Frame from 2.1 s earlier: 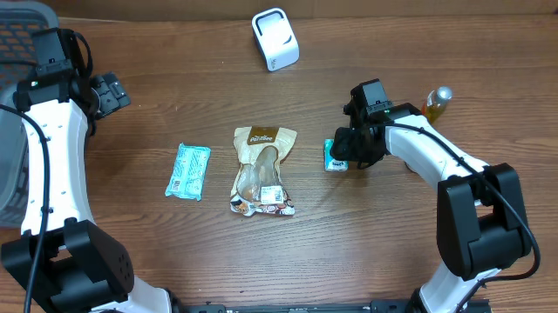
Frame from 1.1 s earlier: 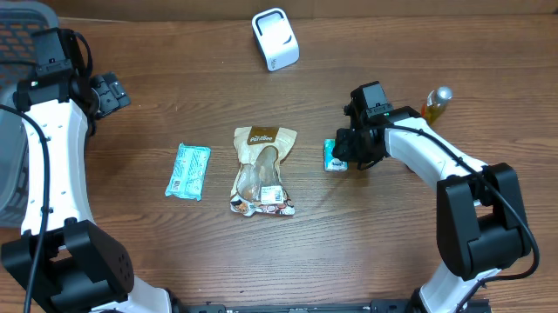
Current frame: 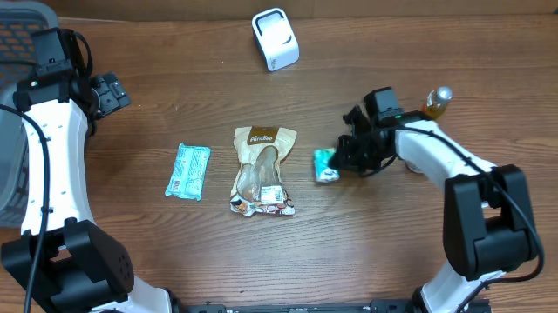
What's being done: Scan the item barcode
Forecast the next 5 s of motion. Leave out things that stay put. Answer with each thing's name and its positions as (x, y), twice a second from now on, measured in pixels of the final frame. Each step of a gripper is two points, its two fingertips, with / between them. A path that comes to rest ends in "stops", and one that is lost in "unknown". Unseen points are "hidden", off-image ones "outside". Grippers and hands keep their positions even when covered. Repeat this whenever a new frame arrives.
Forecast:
small teal tissue pack: (327, 165) (326, 151) (341, 151) (342, 153) (342, 153) (342, 153) (340, 156) (342, 158) (346, 157) (359, 155) (362, 154)
robot's right gripper: (334, 165)/(334, 165) (331, 150)/(331, 150) (344, 151)/(344, 151) (344, 153)/(344, 153) (344, 153)/(344, 153) (345, 153)/(344, 153) (344, 154)/(344, 154) (350, 158)/(350, 158) (352, 156)/(352, 156) (370, 152)/(370, 152) (368, 154)/(368, 154)

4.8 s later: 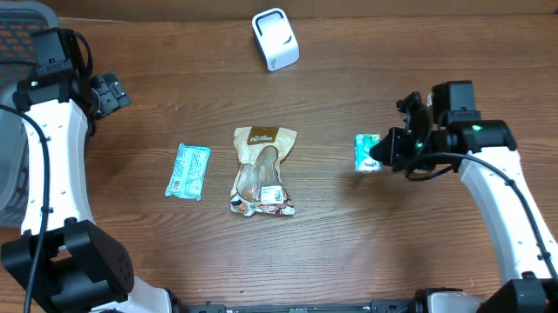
small teal tissue pack: (368, 153) (353, 155) (340, 150) (333, 93) (321, 10) hidden hidden (278, 16) (277, 15) (276, 14) hidden
robot's right gripper: (374, 153)/(374, 153) (361, 155)/(361, 155) (345, 150)/(345, 150) (340, 91)/(340, 91) (328, 14)/(328, 14) (277, 17)/(277, 17) (277, 25)/(277, 25) (284, 23)/(284, 23) (287, 26)/(287, 26) (288, 13)/(288, 13) (353, 65)/(353, 65)

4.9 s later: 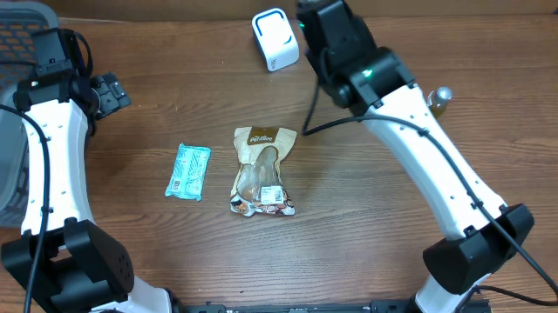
small teal tissue pack: hidden (381, 116) (380, 137) (379, 142) stops
robot's right gripper: (343, 44)/(343, 44) (388, 116)/(388, 116) (387, 141)/(388, 141) (383, 143)/(383, 143) (385, 144)/(385, 144) (385, 143)/(385, 143) (385, 141)/(385, 141) (384, 141)/(385, 141) (384, 141)/(385, 141) (385, 141)/(385, 141) (380, 140)/(389, 141)

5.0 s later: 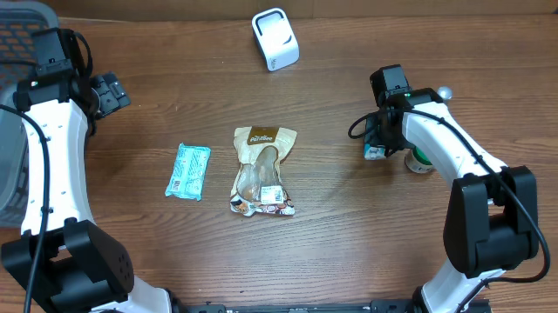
robot's right gripper: (380, 140)/(389, 141) (373, 139)/(397, 141) (368, 137)/(382, 139) (355, 138)/(366, 140) (354, 143)/(363, 143) (364, 144)/(375, 144) (334, 125)/(362, 127) (320, 124)/(356, 128) (311, 130)/(346, 133) (283, 146)/(318, 144) (263, 155)/(296, 151)

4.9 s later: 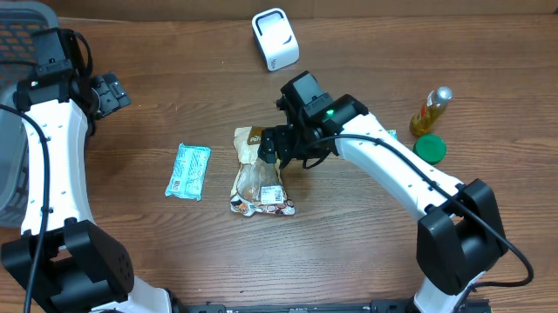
robot's right gripper: (265, 155)/(298, 151) (262, 156)/(291, 153) (264, 162)/(290, 159) (266, 165)/(292, 163) (260, 177)/(288, 178) (248, 190)/(274, 190) (251, 179)/(279, 178) (266, 162)/(294, 163) (269, 138)/(299, 135) (257, 149)/(291, 139) (254, 152)/(284, 131)

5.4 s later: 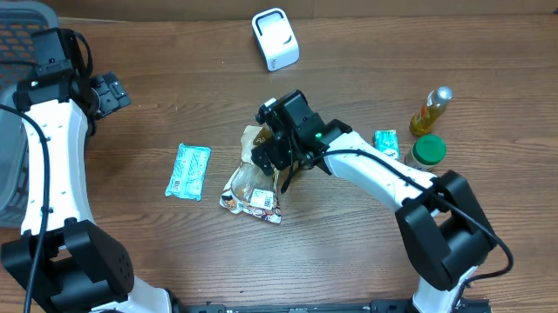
beige and brown snack pouch: (259, 175) (275, 178) (281, 181) stops
robot's right gripper: (258, 159)/(287, 138) (287, 171)/(316, 157) (291, 163)/(326, 149) (293, 164)/(329, 151) (293, 165)/(329, 151) (293, 164)/(328, 151) (293, 164)/(328, 151) (293, 164)/(328, 151) (293, 164)/(328, 151) (293, 164)/(328, 151) (288, 156)/(323, 142)

